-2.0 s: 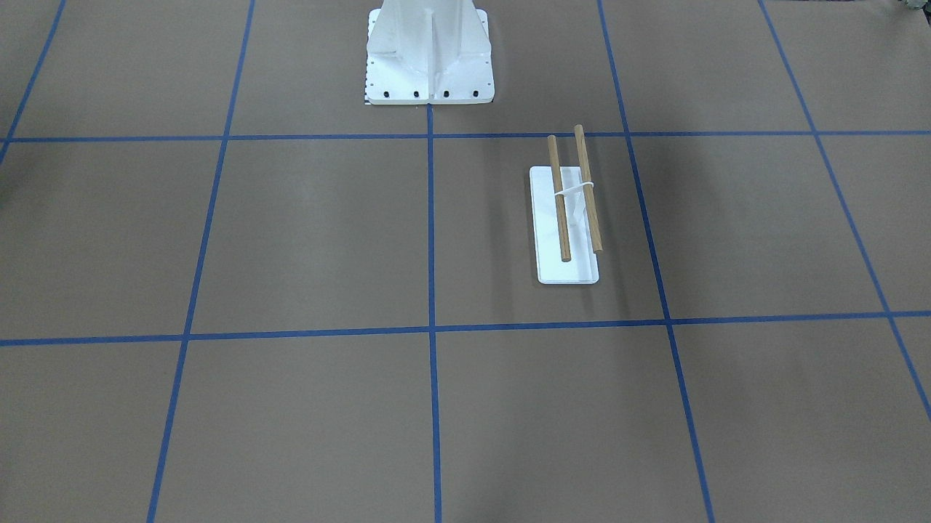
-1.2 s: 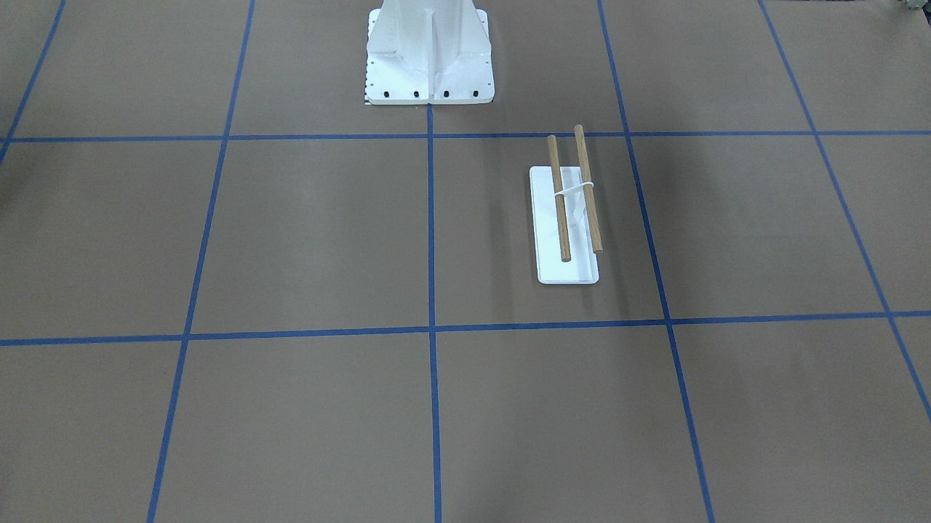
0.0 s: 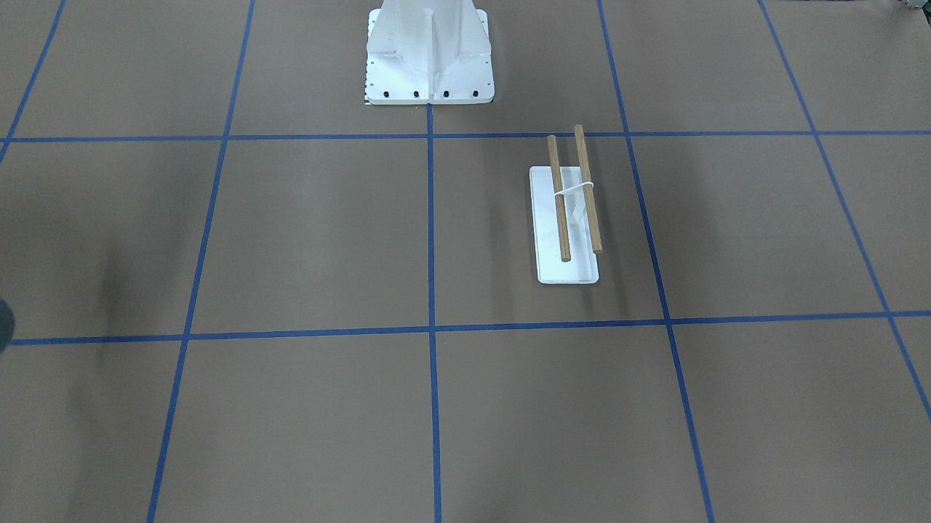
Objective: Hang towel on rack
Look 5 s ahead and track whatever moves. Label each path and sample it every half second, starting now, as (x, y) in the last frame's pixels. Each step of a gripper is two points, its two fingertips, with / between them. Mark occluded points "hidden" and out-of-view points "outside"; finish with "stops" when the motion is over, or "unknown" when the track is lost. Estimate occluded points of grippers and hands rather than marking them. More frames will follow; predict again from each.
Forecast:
grey and blue towel: (3, 323) (99, 303) (195, 283) (287, 263) (336, 240) (377, 219) (418, 198) (464, 178) (486, 165) (494, 160) (502, 156)
robot's left gripper: outside (873, 232)/(852, 244) (842, 259)/(816, 242) (809, 238)/(794, 223) (777, 199)/(781, 198) (742, 184)/(761, 202) (679, 183)/(711, 215) (614, 176)/(642, 211) (574, 158)/(595, 191) (545, 146)/(564, 176) (523, 137)/(542, 166)
robot's right gripper: outside (133, 260)/(132, 259) (226, 233)/(225, 232) (281, 210)/(280, 210) (328, 185)/(327, 184) (358, 170)/(356, 169) (420, 141)/(419, 141) (474, 119)/(473, 119) (503, 104)/(502, 104) (519, 98)/(518, 98) (524, 93)/(523, 93)

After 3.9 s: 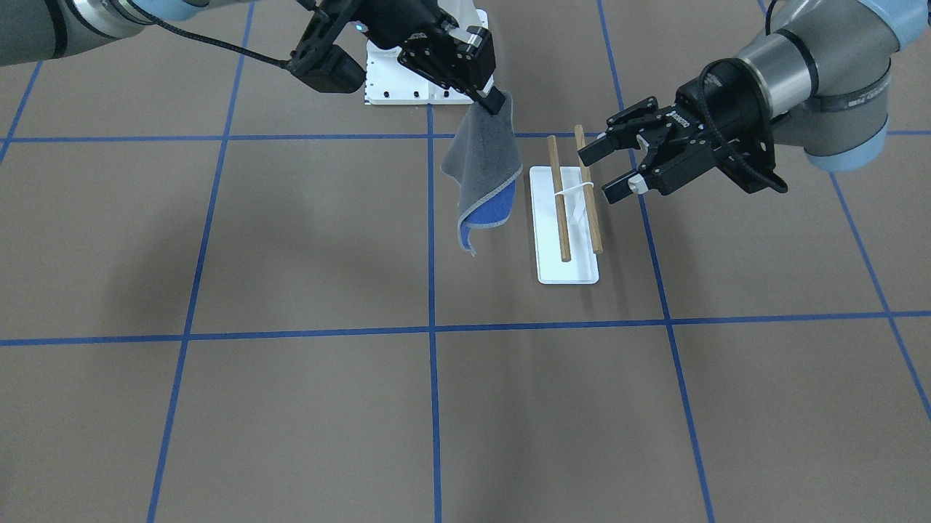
grey and blue towel: (484, 166) (492, 161) (501, 157) (508, 152) (506, 150) (508, 151) (498, 161) (512, 157) (515, 154) (522, 159) (534, 168)
robot's left gripper: (581, 162)/(604, 195) (550, 148)/(569, 178) (525, 138)/(543, 167) (521, 134)/(541, 161) (519, 143)/(526, 153) (524, 146)/(525, 146) (524, 138)/(525, 139) (526, 131)/(527, 131) (532, 123)/(532, 122) (525, 115)/(525, 115) (544, 146)/(544, 146)
robot's right gripper: (498, 107)/(497, 107) (517, 98)/(516, 98) (523, 94)/(522, 94) (526, 91)/(524, 91) (526, 90)/(524, 91) (524, 90)/(523, 90) (534, 92)/(509, 92) (502, 91)/(456, 92) (401, 121)/(363, 122) (325, 156)/(293, 152) (275, 185)/(247, 173)

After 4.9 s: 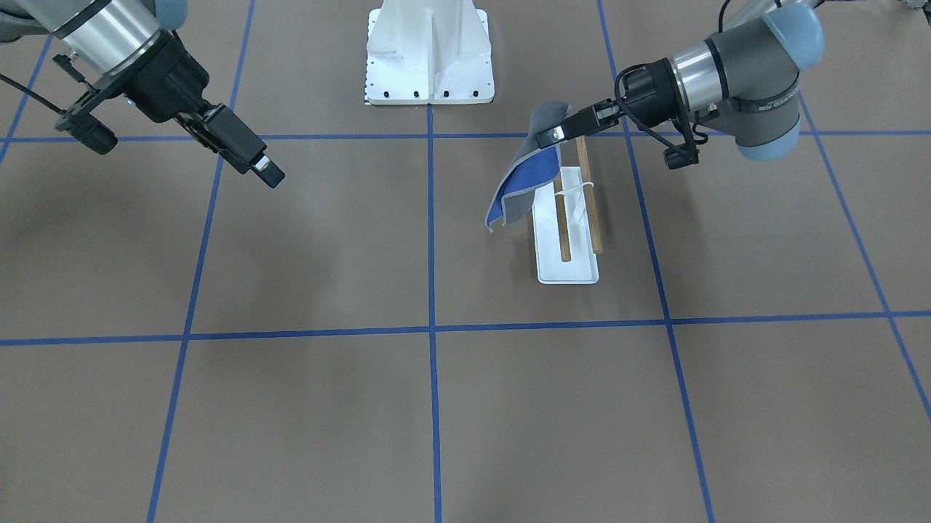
grey and blue towel: (529, 167) (552, 172) (575, 176) (595, 181) (597, 188) (599, 195) (601, 201) (600, 203) (596, 205) (580, 208) (572, 209)
robot's left gripper: (538, 141)/(538, 141) (583, 159)/(583, 159) (626, 157)/(625, 156) (643, 168)/(643, 168) (652, 184)/(652, 183) (657, 194)/(656, 193) (658, 196)/(657, 196) (660, 201)/(659, 201) (668, 203)/(660, 195) (693, 219)/(684, 207) (773, 245)/(748, 231)
robot's right gripper: (281, 181)/(252, 170) (265, 192)/(237, 180) (250, 200)/(221, 189) (233, 221)/(203, 208) (224, 232)/(194, 218) (189, 246)/(156, 232) (87, 233)/(38, 226) (13, 211)/outside outside outside outside

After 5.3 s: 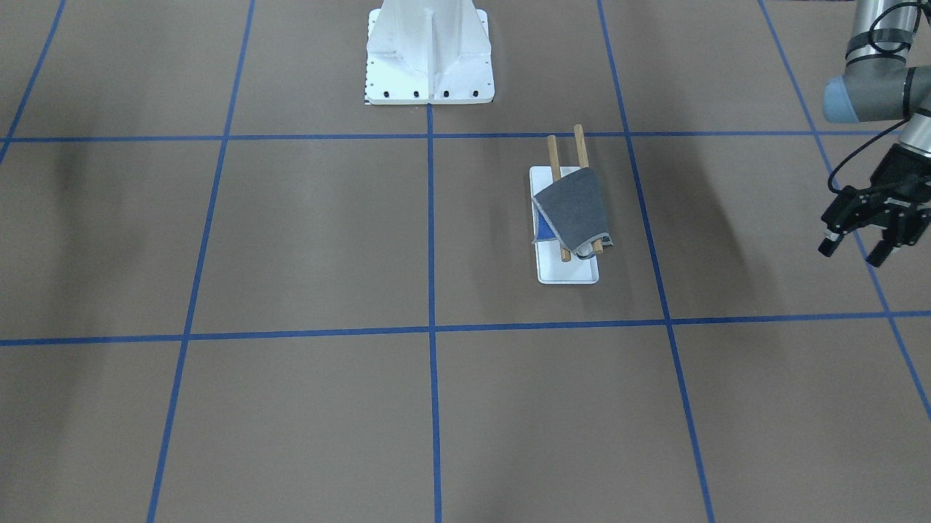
robot's left gripper: (868, 265)/(823, 255) outside/(927, 253) outside/(921, 218) outside/(902, 203) outside/(890, 207) outside/(881, 202) outside/(884, 194) outside/(885, 185) outside/(891, 186) stops

